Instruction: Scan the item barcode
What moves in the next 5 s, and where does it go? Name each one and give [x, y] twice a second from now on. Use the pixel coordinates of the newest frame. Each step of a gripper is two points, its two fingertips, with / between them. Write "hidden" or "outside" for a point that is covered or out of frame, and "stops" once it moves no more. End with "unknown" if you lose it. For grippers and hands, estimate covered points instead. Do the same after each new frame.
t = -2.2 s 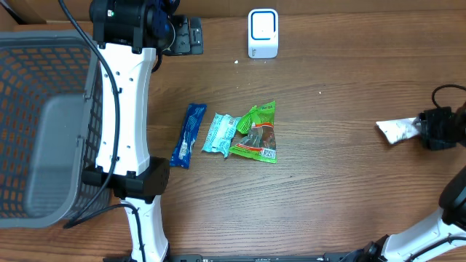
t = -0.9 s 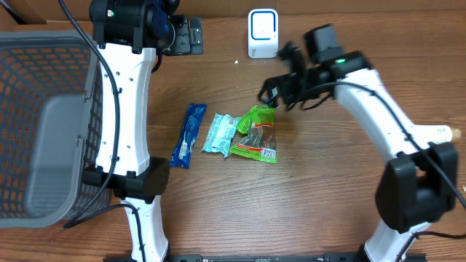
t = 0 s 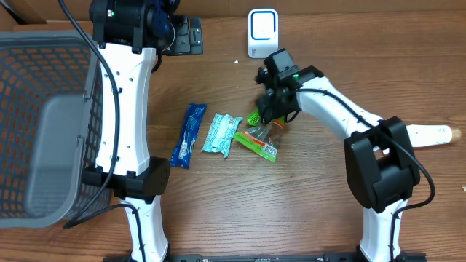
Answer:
green snack bag: [263, 134] [296, 139] [299, 143] [297, 147] [285, 149] [290, 134] [299, 129] [300, 129] [296, 128] [293, 126] [290, 126]
robot's right gripper: [262, 113]/[278, 108] [302, 127]/[329, 133] [305, 109]/[337, 111] [294, 140]/[313, 132] [297, 149]/[299, 149] [302, 139]/[302, 139] [314, 125]/[326, 134] [308, 117]/[324, 124] [295, 120]/[320, 123] [292, 121]/[312, 121] [300, 128]/[301, 128]

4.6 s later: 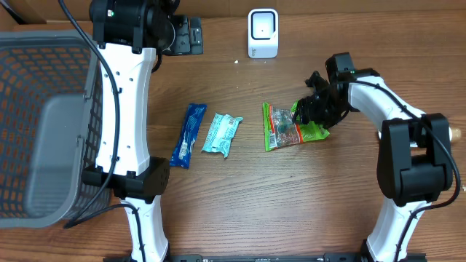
green snack bag: [292, 126] [290, 126] [292, 119] [304, 78] [303, 71] [299, 72] hidden hidden hidden [277, 3] [276, 4]
robot's right gripper: [294, 122]/[311, 123] [300, 130]/[300, 130] [294, 116]/[294, 116] [315, 76]/[315, 76] [329, 66]/[329, 66] [309, 74]/[309, 74] [302, 46]/[302, 46] outside [283, 12]/[283, 11] [282, 1]/[282, 1] [269, 1]/[269, 1]

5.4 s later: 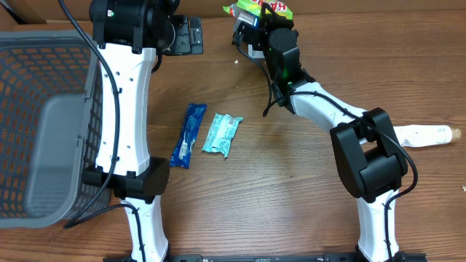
green snack bag: [261, 9] [261, 9] [260, 36] [279, 62] [386, 81] [400, 108] [390, 99] stops
robot's right gripper: [265, 7]/[265, 7] [266, 8]/[266, 8] [264, 28]/[264, 28] [293, 69]/[293, 69] [399, 82]/[400, 82] [404, 85]/[425, 111] [407, 67]/[427, 95] [321, 56]/[337, 72] [236, 96]/[255, 108] [220, 130]/[235, 138] [219, 148]/[227, 151]

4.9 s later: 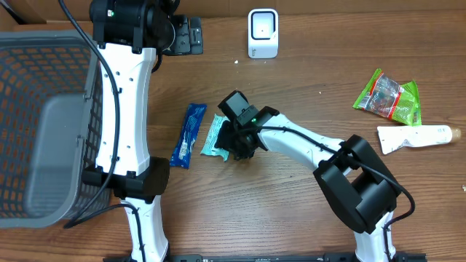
light teal packet: [220, 137] [226, 133] [280, 104] [279, 101] [278, 99] [280, 94] [281, 94] [283, 94] [284, 95] [302, 62] [288, 67]
robot's right gripper: [218, 146]/[229, 150] [231, 142]/[233, 143] [287, 101]/[303, 101] [288, 102]/[306, 117] [284, 108]/[290, 113] [295, 90]/[314, 96] [282, 94]/[301, 99] [284, 92]/[292, 95] [295, 93]/[297, 94] [314, 63]/[314, 64] [300, 66]/[301, 66]

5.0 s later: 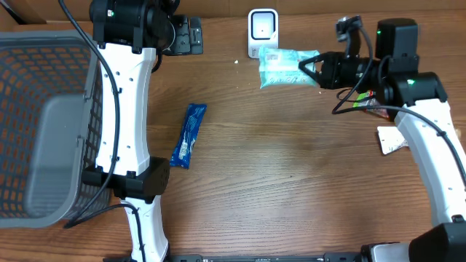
light teal packet: [288, 67] [280, 44] [271, 21] [279, 9] [271, 14] [273, 18] [273, 17] [273, 19] [278, 17] [275, 21] [262, 45]
robot's right gripper: [300, 66]/[301, 66] [276, 66]/[277, 65] [276, 23]/[276, 23] [285, 12]/[285, 12] [273, 18]/[273, 17] [276, 21]/[276, 20] [275, 18]/[275, 18] [273, 18]/[273, 18] [279, 18]/[279, 18] [277, 19]/[277, 19] [264, 13]/[264, 13]

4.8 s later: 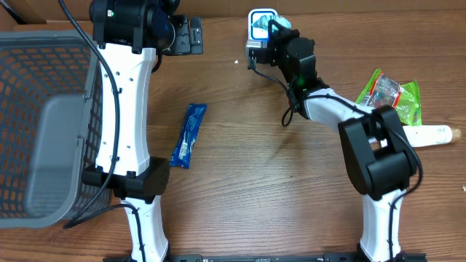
light teal packet: [272, 24] [250, 69] [268, 93] [355, 79] [390, 89] [392, 95] stops
long dark blue wrapper: [188, 135] [188, 135] [188, 135] [188, 135] [188, 135] [188, 135] [188, 135] [188, 135] [188, 135] [194, 135] [224, 137]
robot's right gripper: [271, 23]/[271, 23] [246, 58]/[246, 58] [259, 94]/[259, 94] [376, 83]/[376, 83] [402, 79]/[416, 91] [376, 62]/[395, 85] [278, 58]/[300, 73] [196, 95]/[224, 98] [188, 111]/[205, 111] [198, 112]/[199, 112] [246, 112]/[249, 113]

